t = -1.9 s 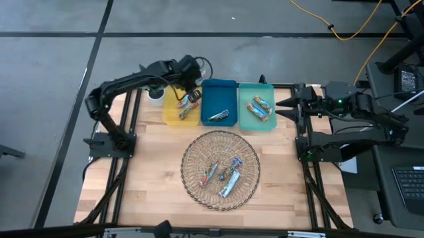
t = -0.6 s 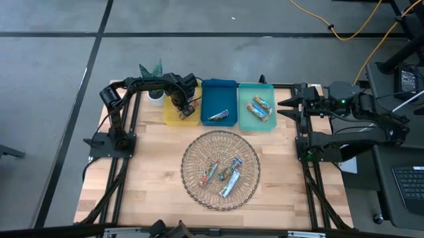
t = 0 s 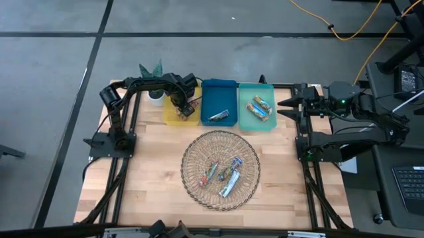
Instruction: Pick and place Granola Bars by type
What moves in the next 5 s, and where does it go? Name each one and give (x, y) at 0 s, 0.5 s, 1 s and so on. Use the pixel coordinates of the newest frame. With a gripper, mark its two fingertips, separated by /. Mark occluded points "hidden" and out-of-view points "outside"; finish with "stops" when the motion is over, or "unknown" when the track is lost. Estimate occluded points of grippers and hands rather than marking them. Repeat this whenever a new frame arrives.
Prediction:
robot's left gripper: (182, 108)/(184, 111) (182, 102)/(186, 106) (184, 95)/(187, 99) (177, 105)/(178, 111) (166, 120)/(165, 125) (167, 130)/(165, 135) (169, 136)/(167, 142) stops

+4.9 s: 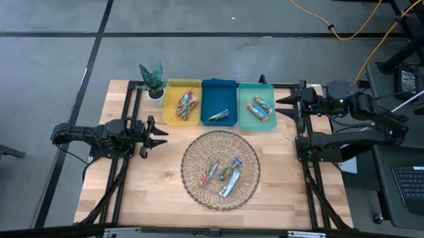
dark blue-wrapped granola bar: (230, 169) (230, 169) (230, 169) (230, 169) (230, 169) (230, 169) (230, 169) (229, 169) (219, 166) (215, 144) (219, 114)
robot's right gripper: (275, 110)/(275, 103) (265, 118)/(265, 110) (250, 137)/(248, 130) (243, 157)/(241, 151) (237, 170)/(233, 162) (237, 169)/(233, 159) (236, 168)/(233, 161) (235, 165)/(234, 162) (228, 159)/(227, 157) (220, 143)/(220, 140) (229, 117)/(229, 114)

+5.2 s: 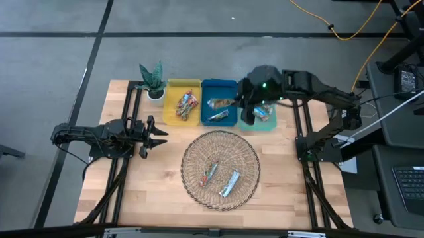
dark blue-wrapped granola bar: (222, 102) (223, 90) (223, 77) (220, 81) (218, 90) (222, 99) (222, 104) stops
robot's right gripper: (231, 106)/(232, 102) (235, 81)/(235, 78) (232, 76)/(232, 73) (225, 85)/(226, 83) (223, 94)/(224, 92) (228, 100)/(228, 98) (226, 103)/(227, 100) (224, 106)/(226, 101) (224, 118)/(225, 113) (226, 127)/(228, 122) (239, 148)/(238, 142)

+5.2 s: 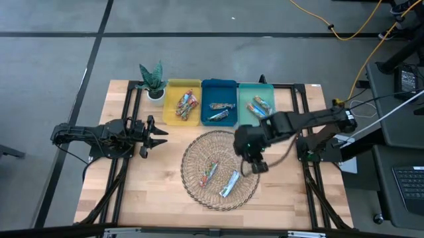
light blue and white granola bar: (230, 184) (230, 184) (230, 184) (230, 184) (229, 183) (228, 182) (219, 180) (219, 154) (231, 116) (241, 88) (251, 85)
robot's right gripper: (244, 160)/(242, 154) (248, 178)/(243, 172) (240, 187)/(230, 176) (236, 184)/(228, 173) (235, 184)/(230, 176) (232, 181)/(232, 180) (224, 177)/(224, 176) (227, 154)/(227, 153) (240, 119)/(240, 117) (248, 91)/(248, 90) (254, 89)/(254, 88)

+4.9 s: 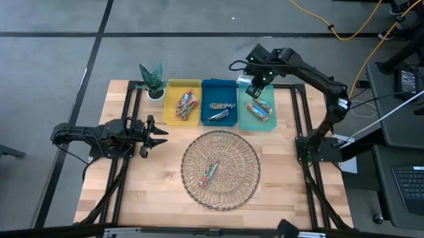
light blue and white granola bar: (250, 82) (252, 99) (257, 108) stops
robot's left gripper: (169, 134)/(168, 140) (169, 134)/(168, 140) (169, 134)/(168, 140) (169, 134)/(168, 140) (169, 134)/(168, 140) (168, 126)/(167, 131) (165, 120)/(164, 123) (201, 135)/(200, 140) (213, 166)/(216, 169) (210, 173)/(214, 178) (207, 173)/(215, 179)
robot's right gripper: (255, 86)/(255, 86) (255, 100)/(255, 100) (259, 109)/(259, 109) (256, 107)/(259, 104) (254, 101)/(256, 96) (253, 127)/(253, 120) (267, 131)/(266, 127) (281, 130)/(280, 125) (282, 141)/(280, 136) (282, 146)/(280, 141) (282, 146)/(280, 142)

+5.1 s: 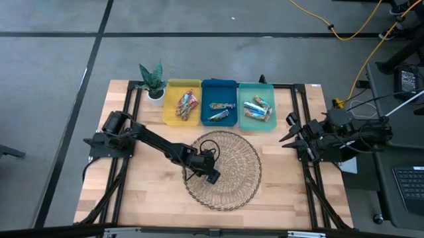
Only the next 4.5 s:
red and blue granola bar: (211, 175) (211, 175) (213, 175) (219, 175) (210, 156) (201, 136) (197, 121) (196, 118) hidden (187, 107)
robot's left gripper: (207, 173)/(216, 179) (207, 173)/(213, 177) (211, 176)/(212, 176) (219, 177)/(219, 177) (221, 169)/(221, 169) (202, 136)/(202, 136) (197, 125)/(197, 125) (196, 123)/(196, 123) (188, 115)/(188, 115) (186, 108)/(186, 109)
robot's right gripper: (282, 146)/(280, 142) (282, 146)/(280, 142) (282, 146)/(280, 142) (282, 146)/(280, 142) (282, 146)/(280, 142) (275, 137)/(274, 132) (282, 135)/(282, 134) (272, 136)/(272, 136) (268, 143)/(268, 143) (267, 142)/(267, 142)

